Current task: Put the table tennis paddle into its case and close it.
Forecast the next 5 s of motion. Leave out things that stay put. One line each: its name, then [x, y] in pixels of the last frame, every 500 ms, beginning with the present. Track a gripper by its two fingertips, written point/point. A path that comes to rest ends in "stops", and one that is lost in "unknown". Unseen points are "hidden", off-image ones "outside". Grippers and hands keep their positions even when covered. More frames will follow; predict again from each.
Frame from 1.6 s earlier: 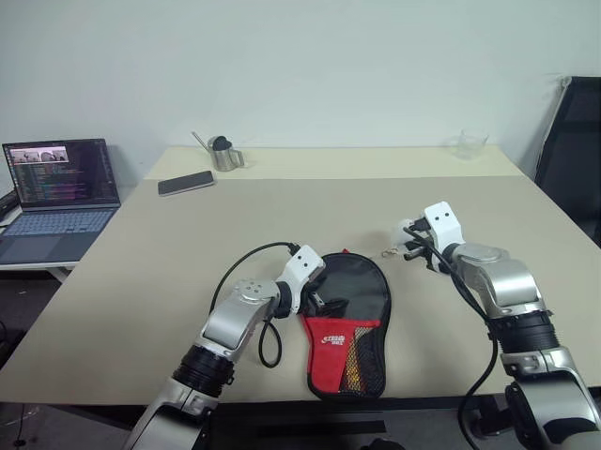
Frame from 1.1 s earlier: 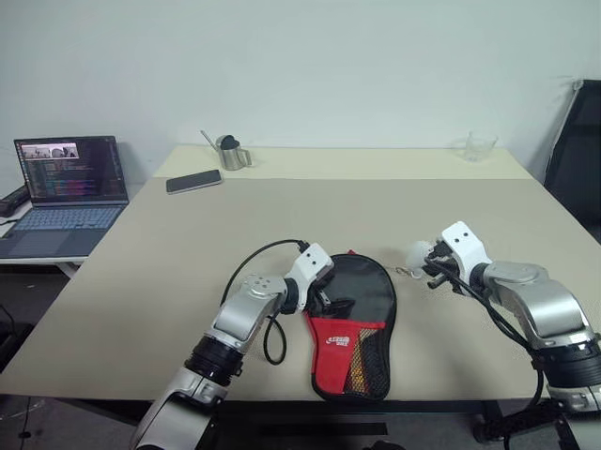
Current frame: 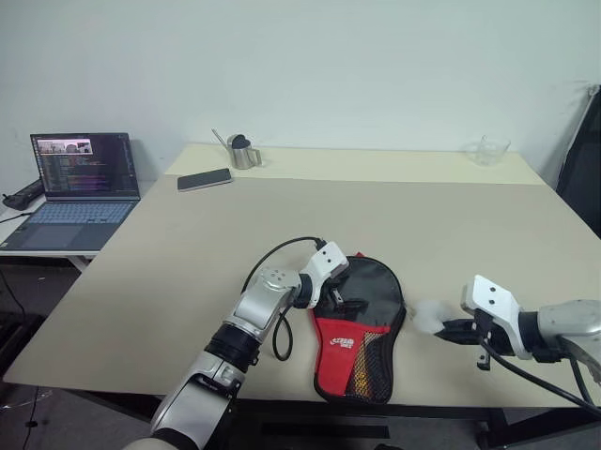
black and red paddle case: [358, 327] [348, 331] [341, 334] [339, 333] [333, 331] [330, 329] [329, 325] [344, 304] [343, 303] [346, 303] [348, 304]
white plush zipper charm: [429, 316] [427, 340] [425, 353] [423, 342] [423, 341] [419, 338] [413, 335] [407, 334] stops
left gripper: [362, 300]/[367, 305] [367, 302]/[372, 306] [369, 303]/[374, 306] [364, 301]/[368, 305] [312, 249]/[321, 285] [293, 268]/[301, 305] [287, 268]/[297, 303] [287, 266]/[298, 301] [298, 262]/[308, 298] [347, 226]/[362, 257] [354, 252]/[368, 274]
right gripper: [437, 325]/[433, 334] [437, 350]/[430, 361] [439, 359]/[431, 377] [448, 327]/[446, 365] [413, 252]/[391, 267] [379, 283]/[376, 289] [373, 275]/[371, 281] [367, 246]/[366, 253] [362, 244]/[361, 250] [402, 220]/[384, 240] [424, 254]/[403, 275]

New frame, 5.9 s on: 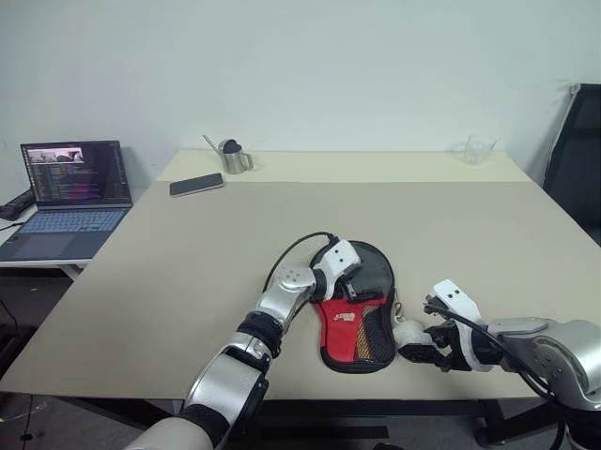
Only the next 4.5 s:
white plush zipper charm: [410, 335] [424, 362] [426, 396] [425, 428] [418, 431] [410, 428] [403, 425] [394, 422] [391, 420] [389, 420]
left gripper: [378, 289]/[384, 294] [376, 290]/[381, 295] [375, 290]/[380, 294] [375, 290]/[379, 294] [350, 281]/[357, 291] [308, 267]/[319, 286] [267, 252]/[282, 281] [194, 263]/[212, 296] [179, 268]/[200, 300] [182, 273]/[204, 305]
right gripper: [413, 331]/[397, 351] [431, 360]/[422, 373] [438, 394]/[429, 407] [441, 427]/[432, 441] [441, 397]/[433, 415] [443, 338]/[437, 362] [444, 278]/[441, 309] [449, 258]/[450, 291] [427, 258]/[431, 296] [427, 255]/[431, 292]

